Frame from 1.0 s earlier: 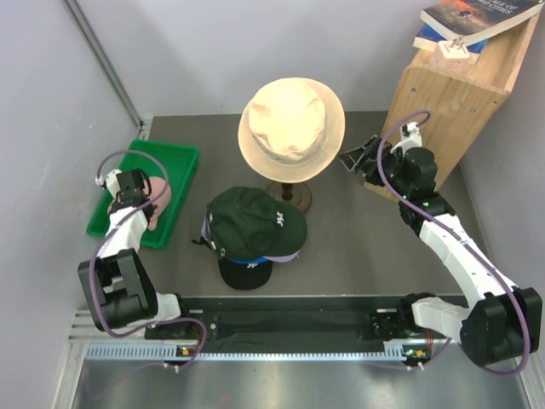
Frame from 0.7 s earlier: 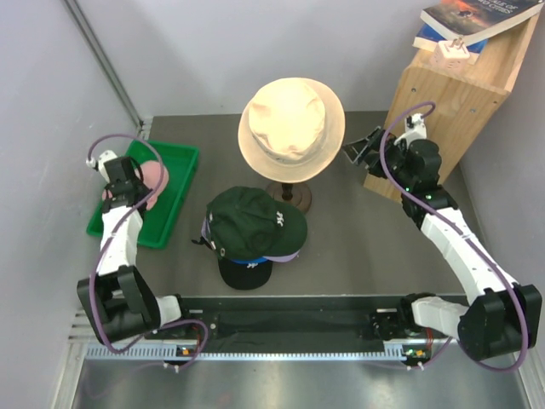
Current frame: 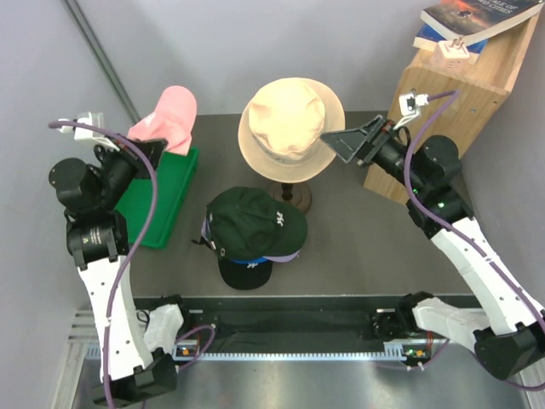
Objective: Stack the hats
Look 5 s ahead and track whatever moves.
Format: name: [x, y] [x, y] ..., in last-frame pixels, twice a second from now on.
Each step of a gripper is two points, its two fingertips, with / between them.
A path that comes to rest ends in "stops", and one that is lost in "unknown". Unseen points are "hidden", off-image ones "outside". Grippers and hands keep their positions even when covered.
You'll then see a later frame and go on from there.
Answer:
pink baseball cap: [167, 123] [200, 154] [219, 184] [227, 195] [232, 189] [230, 180] [234, 179] [211, 206] [235, 203] [246, 207] [256, 211]
robot's left gripper: [164, 139]/[164, 139] [192, 165]/[192, 165] [206, 192]/[206, 192] [212, 202]/[212, 202] [216, 204]/[216, 204] [180, 178]/[200, 181] [100, 183]/[131, 164] [107, 170]/[136, 152] [111, 165]/[143, 149] [110, 166]/[144, 151] [167, 211]/[189, 199]
robot's right gripper: [322, 134]/[335, 135] [289, 129]/[296, 129] [270, 140]/[273, 147] [256, 157]/[257, 165] [252, 167]/[252, 169] [257, 169]/[257, 169] [266, 165]/[266, 165] [239, 194]/[239, 194] [268, 199]/[268, 199] [281, 206]/[281, 206] [292, 217]/[292, 217]

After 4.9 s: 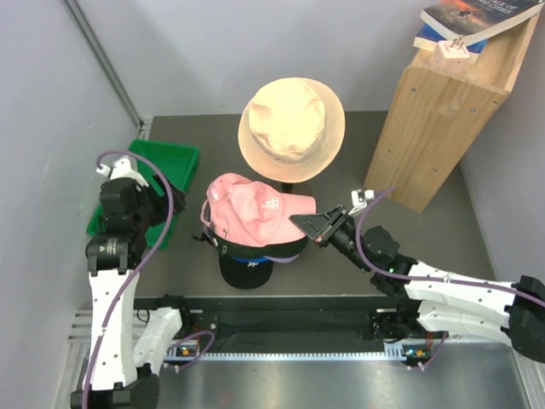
pink baseball cap: [255, 210] [257, 211] [259, 211] [256, 212] [254, 215] [255, 220] [255, 222] [255, 224] [257, 225] [254, 225] [251, 224]
robot's left gripper: [160, 207]/[183, 194] [187, 214]/[204, 202] [198, 219]/[211, 209] [207, 217]/[207, 217] [206, 222]/[206, 222] [206, 231]/[206, 231] [206, 235]/[206, 235] [208, 238]/[208, 238] [215, 242]/[215, 242] [207, 247]/[217, 239] [176, 250]/[199, 232]
robot's right gripper: [291, 217]/[291, 217] [293, 217]/[293, 217] [294, 217]/[294, 217] [294, 222]/[298, 225] [295, 222]/[295, 222] [299, 229]/[299, 229] [300, 231]/[300, 231] [300, 233]/[300, 233] [301, 235]/[301, 235] [307, 232]/[311, 235] [334, 228]/[358, 238]

